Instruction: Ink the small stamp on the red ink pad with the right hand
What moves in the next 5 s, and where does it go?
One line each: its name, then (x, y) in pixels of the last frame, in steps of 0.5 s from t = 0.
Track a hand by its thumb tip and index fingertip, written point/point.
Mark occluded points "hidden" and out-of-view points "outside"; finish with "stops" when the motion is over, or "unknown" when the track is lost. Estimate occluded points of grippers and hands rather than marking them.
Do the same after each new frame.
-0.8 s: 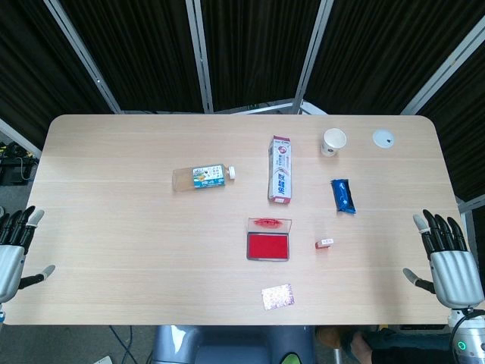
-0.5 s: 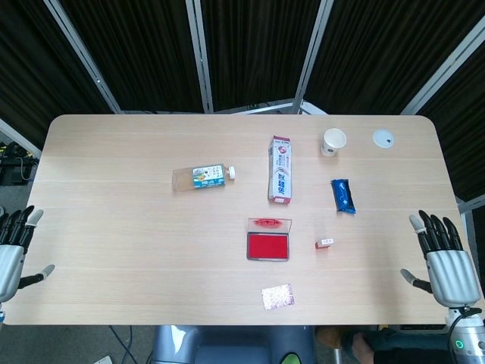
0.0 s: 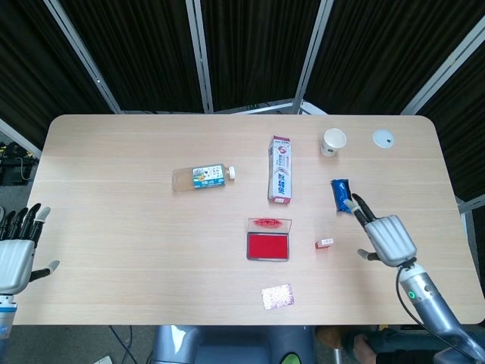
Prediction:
small red and white stamp: (324, 243) (324, 243) (324, 243) (324, 243) (323, 242) (309, 241) (286, 246) (276, 246) (274, 246) (274, 246) (286, 239)
right robot hand: (360, 252)/(347, 202) (330, 256)/(317, 227) (329, 253)/(317, 232) (327, 249)/(318, 234) (324, 245)/(318, 233) (311, 244)/(307, 233) (287, 249)/(279, 237) (275, 249)/(266, 237) (273, 249)/(264, 236) (273, 250)/(264, 237) (285, 243)/(279, 231)

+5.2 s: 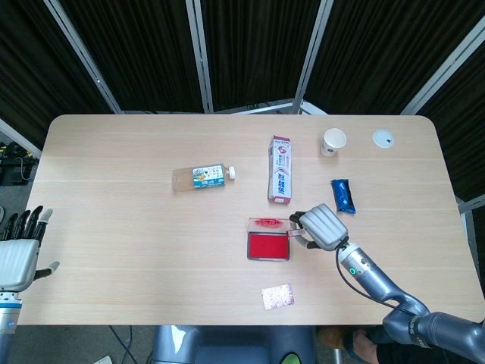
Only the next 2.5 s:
small red and white stamp: (297, 232) (323, 238) (323, 242) stops
right robot hand: (297, 237)/(293, 224) (324, 241)/(320, 229) (324, 245)/(319, 233) (326, 245)/(320, 232) (331, 246)/(324, 229) (336, 247)/(328, 225)

